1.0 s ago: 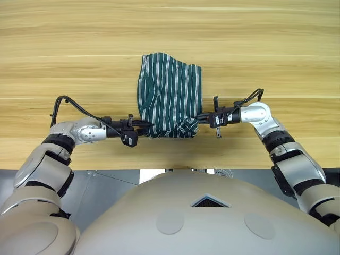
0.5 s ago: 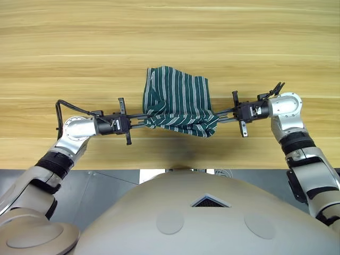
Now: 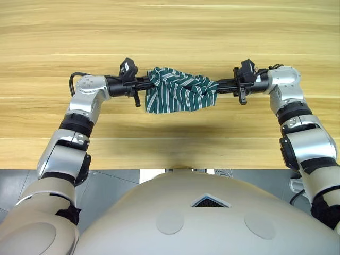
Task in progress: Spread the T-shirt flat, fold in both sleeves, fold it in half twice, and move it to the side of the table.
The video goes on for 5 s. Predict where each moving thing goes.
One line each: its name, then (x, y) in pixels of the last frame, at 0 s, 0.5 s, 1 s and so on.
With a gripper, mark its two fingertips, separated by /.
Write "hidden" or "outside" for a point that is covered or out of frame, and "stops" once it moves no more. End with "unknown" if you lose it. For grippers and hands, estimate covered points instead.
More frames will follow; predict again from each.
green striped T-shirt: (180, 91) (178, 92) (176, 89) (174, 85) (172, 83) (172, 83) (174, 80) (216, 72) (274, 67) (278, 68) (279, 68)
left gripper: (158, 80)/(159, 83) (158, 83)/(159, 86) (155, 78)/(157, 82) (151, 73)/(156, 79) (127, 69)/(139, 79) (94, 50)/(118, 64) (83, 25)/(113, 41) (84, 25)/(115, 40) (74, 20)/(108, 33) (59, 16)/(95, 23) (60, 14)/(97, 19)
right gripper: (209, 89)/(209, 85) (203, 90)/(203, 87) (204, 80)/(212, 72) (204, 71)/(220, 58) (197, 68)/(212, 44) (179, 81)/(186, 50) (166, 98)/(169, 72) (203, 84)/(215, 68) (255, 57)/(281, 51) (269, 29)/(300, 28) (276, 14)/(310, 16)

